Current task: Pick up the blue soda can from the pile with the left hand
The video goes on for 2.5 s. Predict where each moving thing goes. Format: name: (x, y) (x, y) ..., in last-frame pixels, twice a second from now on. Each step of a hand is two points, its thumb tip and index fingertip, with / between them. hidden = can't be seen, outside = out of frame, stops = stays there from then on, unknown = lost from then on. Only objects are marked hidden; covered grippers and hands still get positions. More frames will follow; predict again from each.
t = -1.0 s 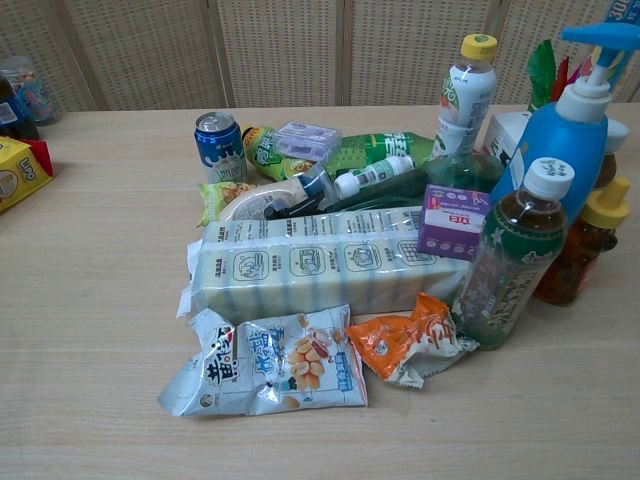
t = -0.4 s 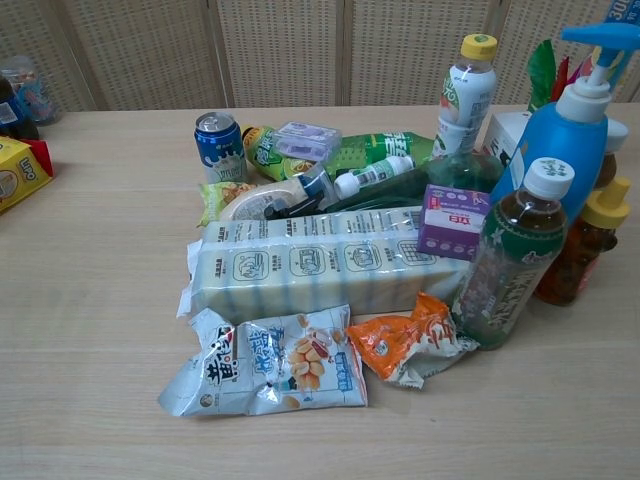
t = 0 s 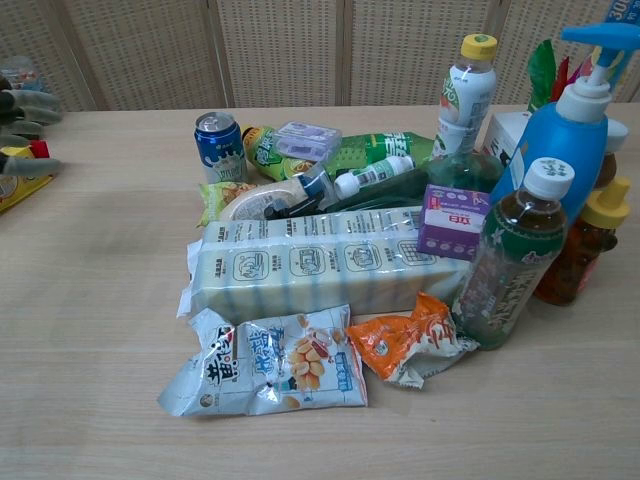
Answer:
blue soda can: (221, 150) (221, 150) (225, 149) (238, 152) (200, 135) (168, 96)
left robot hand: (60, 166)/(58, 102) (187, 161)/(172, 118) (245, 152)/(229, 122) (253, 149)/(243, 129) (211, 124)/(191, 105) (175, 82)/(153, 61)

